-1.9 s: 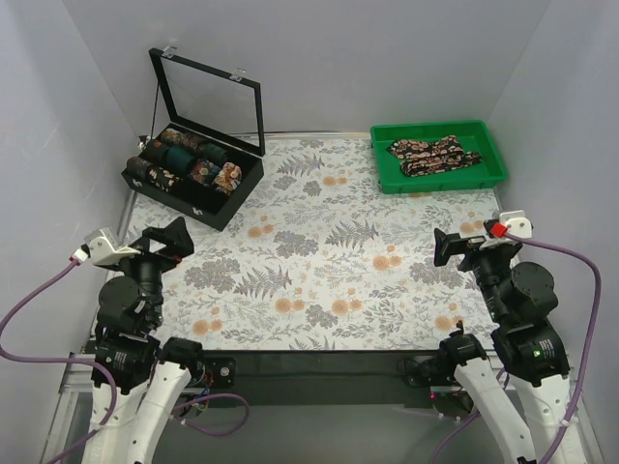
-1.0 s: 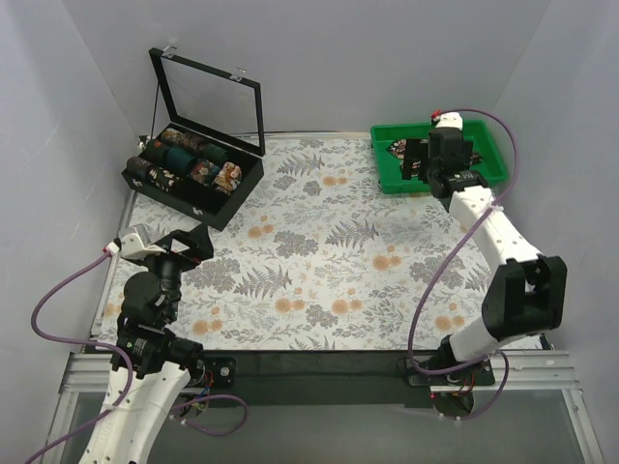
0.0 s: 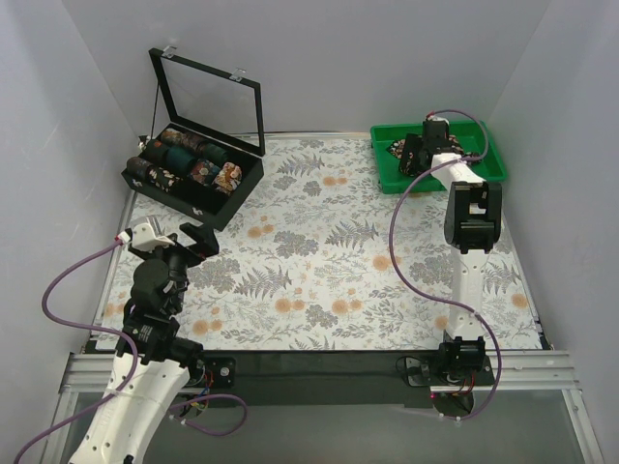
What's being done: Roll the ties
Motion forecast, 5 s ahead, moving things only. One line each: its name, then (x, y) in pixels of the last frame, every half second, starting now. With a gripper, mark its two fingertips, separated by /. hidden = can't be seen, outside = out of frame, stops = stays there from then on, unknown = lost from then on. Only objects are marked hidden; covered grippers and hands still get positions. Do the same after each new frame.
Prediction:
dark floral tie: (432, 156) (418, 145) (397, 136) (349, 178) (309, 233) (295, 253) (294, 255) (294, 255) (323, 252) (355, 248) (368, 246)
robot's left gripper: (175, 233)/(210, 220) (174, 232)/(210, 220) (171, 232)/(206, 220) (172, 233)/(207, 221) (185, 234)/(220, 224) (192, 235)/(227, 226) (226, 246)/(257, 242) (230, 247)/(261, 245) (234, 249)/(264, 247) (250, 255)/(278, 252) (268, 279)/(300, 273)
robot's right gripper: (406, 165)/(430, 169) (410, 164)/(412, 165) (411, 97)/(413, 97) (345, 149)/(347, 148) (325, 201)/(327, 200) (271, 276)/(288, 261) (327, 225)/(341, 217) (317, 234)/(324, 229) (344, 227)/(353, 227) (413, 229)/(423, 235) (413, 214)/(432, 223)

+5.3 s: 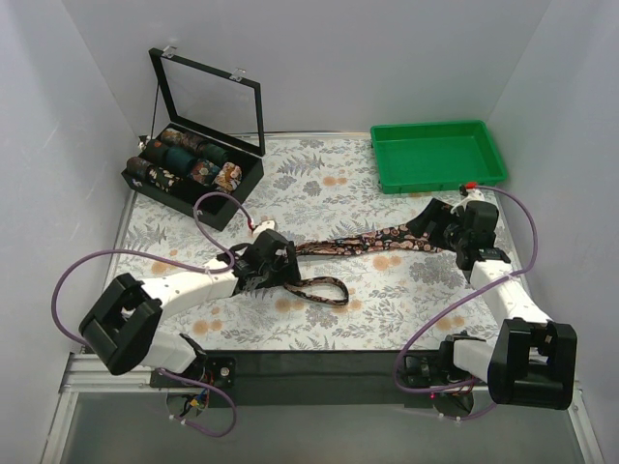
dark floral tie: (368, 246) (368, 246) (367, 246) (364, 245) (360, 243) (356, 241) (353, 240) (350, 240) (345, 242) (342, 243) (350, 242)
robot's left gripper: (274, 280)/(299, 275) (278, 272)/(289, 271) (272, 223)/(282, 227) (265, 268)/(290, 265) (281, 278)/(288, 277) (265, 227)/(269, 229) (262, 207)/(265, 210) (286, 257)/(303, 274) (250, 243)/(284, 245) (226, 255)/(258, 250) (221, 250)/(253, 244)
robot's right gripper: (409, 224)/(431, 232) (408, 225)/(430, 233) (407, 225)/(430, 232) (405, 225)/(427, 232) (403, 227)/(424, 233) (402, 226)/(423, 232) (402, 228)/(423, 234) (400, 230)/(420, 236) (401, 233)/(418, 236) (398, 225)/(410, 228) (404, 227)/(411, 229)

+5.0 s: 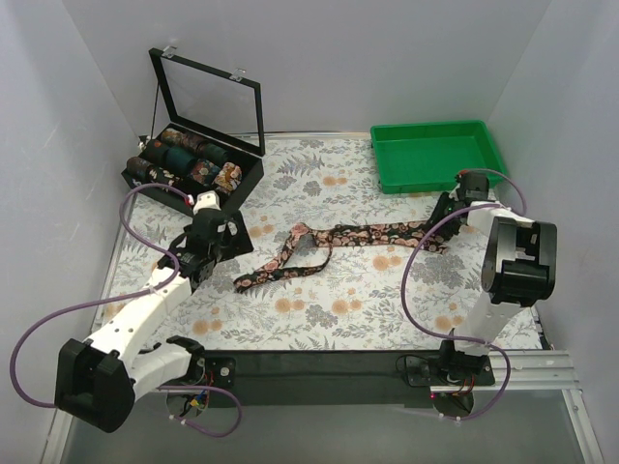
dark floral tie: (350, 242) (364, 241) stops
robot's left gripper: (218, 248)/(248, 239) (227, 262)/(257, 254) (229, 281)/(253, 268) (229, 284)/(246, 272) (232, 291)/(246, 282) (239, 285)/(242, 283) (227, 253)/(230, 252) (215, 255)/(219, 253) (216, 254)/(220, 253) (214, 251)/(218, 249) (212, 251)/(216, 249)
robot's right gripper: (425, 227)/(433, 231) (444, 225)/(457, 231) (432, 205)/(450, 211) (424, 209)/(441, 215) (422, 210)/(439, 216) (421, 213)/(438, 218) (425, 225)/(443, 231) (439, 240)/(457, 244) (446, 245)/(462, 250) (452, 243)/(456, 245) (452, 230)/(456, 231)

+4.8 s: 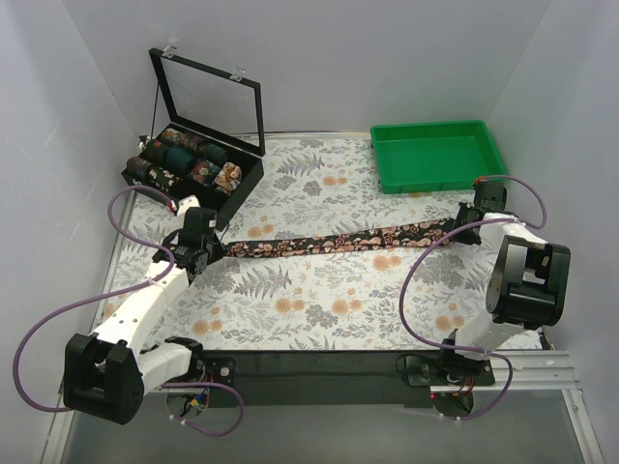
robot's left gripper: (213, 251)/(217, 249) (210, 251)/(214, 249) (210, 251)/(213, 249) (212, 253)/(216, 251) (228, 262)/(231, 260) (222, 265)/(226, 263) (210, 272)/(228, 261) (213, 271)/(224, 264) (214, 272)/(223, 267) (216, 270)/(220, 268) (220, 269)/(223, 268)
robot's right gripper: (452, 238)/(456, 239) (441, 224)/(453, 228) (398, 218)/(409, 221) (403, 224)/(412, 228) (426, 220)/(436, 223) (383, 221)/(394, 220) (347, 234)/(356, 232) (337, 245)/(345, 243) (328, 240)/(336, 238) (330, 245)/(337, 243) (335, 246)/(343, 244)

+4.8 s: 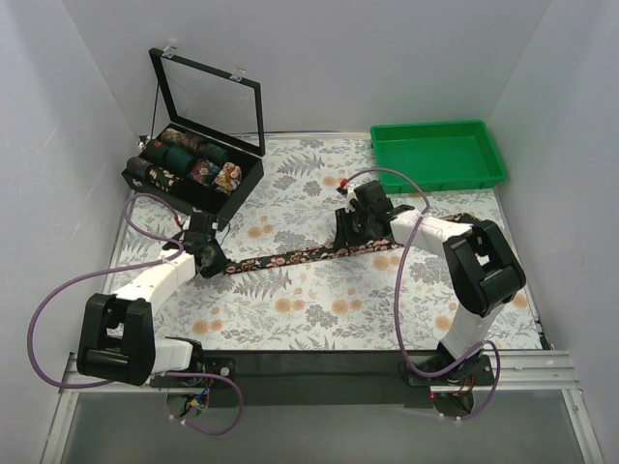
robot's left gripper: (221, 269)/(224, 268) (217, 270)/(225, 265) (215, 269)/(225, 264) (215, 272)/(226, 266) (215, 274)/(226, 268) (217, 272)/(229, 266) (221, 271)/(228, 268) (222, 270)/(227, 267) (223, 267)/(227, 265) (239, 252)/(243, 250) (256, 251)/(260, 248)
robot's right gripper: (333, 245)/(341, 243) (276, 245)/(281, 243) (258, 261)/(261, 260) (249, 260)/(252, 259) (246, 266)/(249, 265) (245, 265)/(248, 265) (246, 265)/(249, 264) (251, 263)/(254, 262) (252, 263)/(255, 262) stops

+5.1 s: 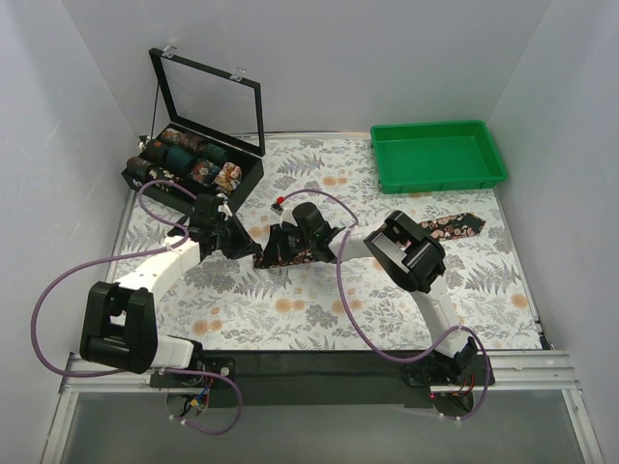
robot's left gripper: (258, 250)/(262, 248) (260, 249)/(266, 245) (265, 250)/(271, 245) (265, 252)/(271, 247) (267, 254)/(273, 249) (270, 261)/(272, 259) (271, 260)/(273, 258) (271, 261)/(273, 259) (270, 263)/(273, 261) (249, 261)/(267, 248) (250, 266)/(264, 258)
robot's right gripper: (258, 261)/(260, 261) (260, 261)/(262, 261) (259, 258)/(262, 258) (268, 256)/(271, 255) (277, 247)/(281, 247) (278, 250)/(282, 250) (274, 257)/(278, 257) stops

